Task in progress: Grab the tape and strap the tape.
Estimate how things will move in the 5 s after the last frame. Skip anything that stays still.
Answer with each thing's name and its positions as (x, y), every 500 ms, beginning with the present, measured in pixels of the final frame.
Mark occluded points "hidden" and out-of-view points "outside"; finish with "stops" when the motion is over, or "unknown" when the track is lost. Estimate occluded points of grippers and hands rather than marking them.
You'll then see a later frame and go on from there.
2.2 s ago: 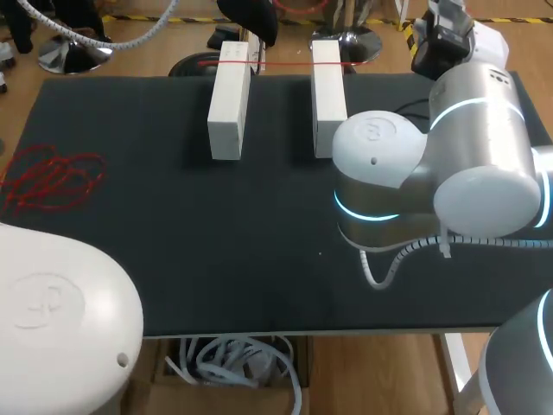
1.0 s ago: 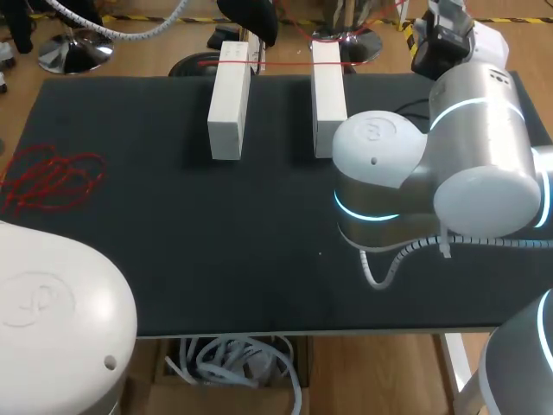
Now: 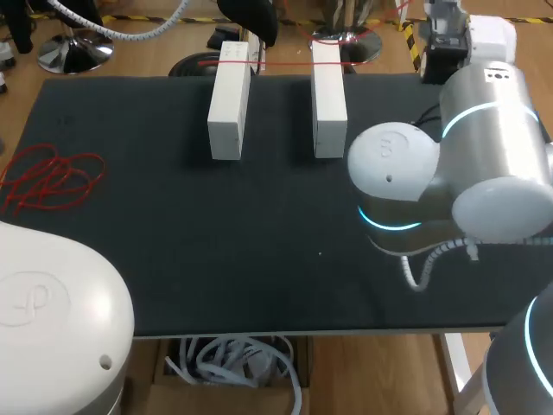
red string loop: (341, 23) (352, 25) (358, 26) (359, 25) (358, 24) (358, 24) (357, 22) (355, 19) (350, 13) (348, 11) (343, 11)

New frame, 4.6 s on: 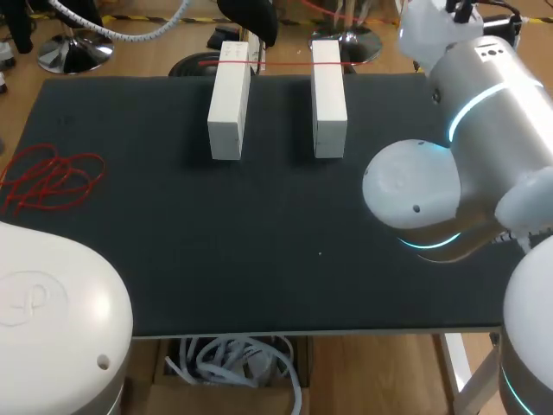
red string loop: (347, 11) (342, 11) (332, 10) (327, 10) stops

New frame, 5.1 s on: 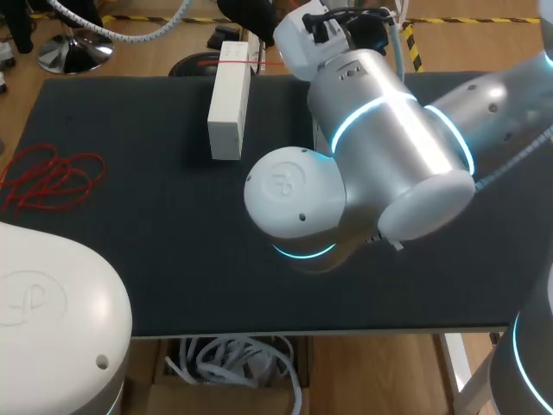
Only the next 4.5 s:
red string loop: (325, 9) (325, 9) (325, 9) (325, 9) (325, 10) (324, 11) (296, 24) (255, 50) (180, 107) (110, 127)
robot's left gripper: outside outside outside outside outside outside outside (196, 46) (139, 99) (48, 122)

